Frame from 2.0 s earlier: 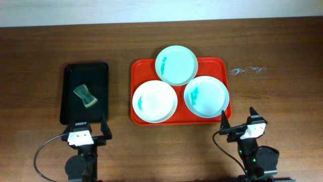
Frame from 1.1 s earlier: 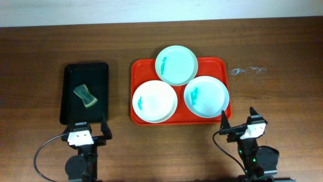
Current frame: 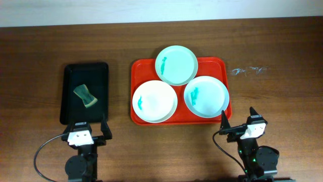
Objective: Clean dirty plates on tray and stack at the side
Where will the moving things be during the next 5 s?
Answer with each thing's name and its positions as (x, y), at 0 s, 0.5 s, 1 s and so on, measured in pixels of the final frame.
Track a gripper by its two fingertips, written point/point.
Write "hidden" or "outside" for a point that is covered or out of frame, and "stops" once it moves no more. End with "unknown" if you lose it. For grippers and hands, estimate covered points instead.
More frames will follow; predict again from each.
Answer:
robot's left gripper: (74, 118)/(102, 114) (74, 118)/(102, 114) (76, 117)/(104, 114) (107, 112)/(129, 122) (80, 80)/(111, 84) (63, 100)/(82, 83) (78, 96)/(88, 85) (80, 107)/(97, 92) (79, 104)/(96, 90) (79, 100)/(90, 92) (79, 109)/(92, 100)

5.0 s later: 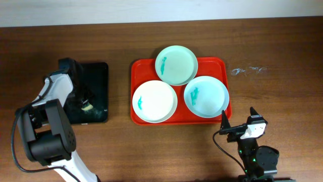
green and yellow sponge: (85, 102) (83, 101) (85, 104) (82, 99) (74, 78) (99, 80) (148, 100) (158, 103) stops
robot's left gripper: (79, 109)/(92, 100) (82, 90)/(83, 89) (87, 107)/(88, 106) (86, 103)/(86, 103) (70, 75)/(70, 75) (109, 70)/(109, 70) (157, 101)/(166, 100) (100, 82)/(124, 69) (98, 91)/(122, 79) stops
robot's right gripper: (224, 111)/(250, 108) (224, 111)/(250, 108) (224, 111)/(250, 108) (224, 111)/(250, 108) (224, 111)/(250, 108) (224, 111)/(250, 108) (224, 111)/(250, 108) (224, 111)/(250, 108) (227, 110)/(254, 108) (232, 123)/(248, 103) (182, 95)/(197, 96)

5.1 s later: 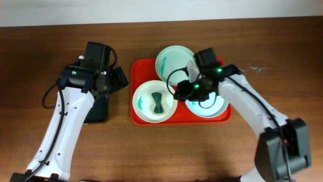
green and yellow sponge: (158, 103) (158, 103) (158, 104) (160, 105) (158, 102) (155, 97) (142, 102) (146, 102) (123, 91) (98, 90) (82, 89)
white plate: (154, 102) (154, 102) (155, 102) (158, 102) (156, 102) (156, 102) (154, 102) (156, 102) (157, 97) (160, 78) (184, 66)
robot's left gripper: (98, 93)/(122, 80) (98, 93)/(122, 80) (131, 97)/(143, 94) (153, 106)/(162, 104) (150, 107)/(150, 107) (153, 93)/(153, 93) (132, 98)/(132, 98) (145, 106)/(145, 106) (120, 78)/(120, 78) (77, 84)/(77, 84) (78, 84)/(78, 84)
robot's right gripper: (175, 98)/(187, 98) (173, 99)/(180, 99) (175, 101)/(175, 101) (178, 102)/(178, 102) (177, 102)/(177, 102) (177, 102)/(177, 102) (175, 102)/(175, 102) (177, 102)/(177, 102) (178, 98)/(178, 98) (182, 56)/(182, 56) (203, 63)/(203, 63)

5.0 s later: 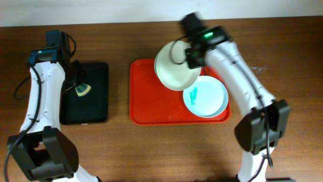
green and yellow sponge: (82, 89) (83, 89) (83, 89) (85, 89) (88, 88) (104, 86) (118, 85) (126, 87) (135, 89) (147, 88) (131, 88)
white plate: (178, 66) (240, 63) (250, 69) stops
pale green plate: (175, 65) (175, 65) (175, 65) (171, 70) (160, 85) (156, 89) (155, 89) (153, 89) stops
robot's left gripper: (77, 84)/(77, 84) (78, 84)/(78, 84) (78, 84)/(78, 84) (78, 84)/(78, 84) (82, 82)/(82, 82) (90, 81)/(90, 81) (140, 81)/(140, 81) (151, 90)/(151, 90) (132, 88)/(132, 88) (145, 83)/(145, 83) (129, 87)/(129, 87)
robot's right gripper: (199, 61)/(199, 61) (273, 84)/(273, 84) (247, 43)/(263, 53) (189, 66)/(199, 64) (176, 81)/(176, 81) (172, 82)/(176, 81) (172, 89)/(175, 88) (172, 83)/(172, 83) (171, 84)/(171, 84) stops

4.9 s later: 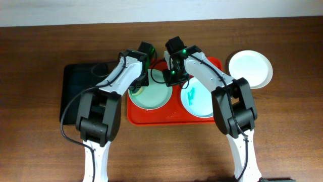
green and yellow sponge: (137, 89) (95, 79) (75, 87) (75, 87) (78, 85) (79, 86) (80, 87) (83, 84) (107, 85) (134, 88) (145, 94)
pale green plate: (150, 89) (164, 80) (165, 58) (210, 53) (253, 62) (251, 69) stops
light blue plate: (203, 97) (201, 96) (201, 96) (201, 96) (201, 96) (201, 96) (201, 96) (192, 99) (178, 98) (160, 96) (157, 94)
robot's left gripper: (133, 86)/(133, 86) (92, 72)/(92, 72) (70, 83)/(70, 83) (70, 82)/(70, 82) (73, 80)/(73, 80) (75, 81)/(75, 81) (75, 82)/(75, 82) (78, 80)/(78, 80) (98, 76)/(98, 76) (137, 81)/(137, 81) (155, 92)/(155, 92)
robot's right gripper: (170, 84)/(170, 84) (183, 70)/(183, 70) (164, 48)/(164, 48) (235, 54)/(235, 54) (272, 69)/(275, 70) (222, 66)/(235, 67) (212, 92)/(223, 89) (208, 101)/(216, 99) (209, 95)/(210, 95) (176, 91)/(178, 91) (178, 92)/(178, 92)

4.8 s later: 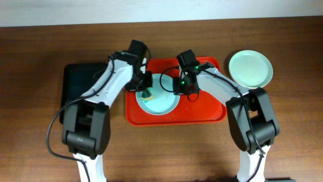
green and yellow sponge: (146, 95) (143, 93) (144, 91) (130, 86) (98, 86) (88, 93) (85, 91) stops
light blue plate: (158, 95) (156, 93) (155, 92) (155, 92) (154, 93) (157, 91) (165, 80) (176, 66) (230, 59) (254, 64) (251, 69)
robot's left gripper: (146, 88)/(146, 88) (152, 91)/(152, 91) (154, 81)/(154, 81) (131, 84)/(131, 84) (81, 88)/(81, 88) (77, 84)/(88, 75) (64, 75)/(84, 59) stops
robot's right gripper: (178, 92)/(178, 92) (177, 92)/(177, 92) (176, 92)/(176, 92) (175, 92)/(175, 92) (175, 92)/(175, 92) (177, 86)/(177, 86) (165, 64)/(165, 64) (181, 65)/(181, 65) (274, 60)/(274, 60) (272, 66)/(278, 70) (259, 74)/(281, 88)

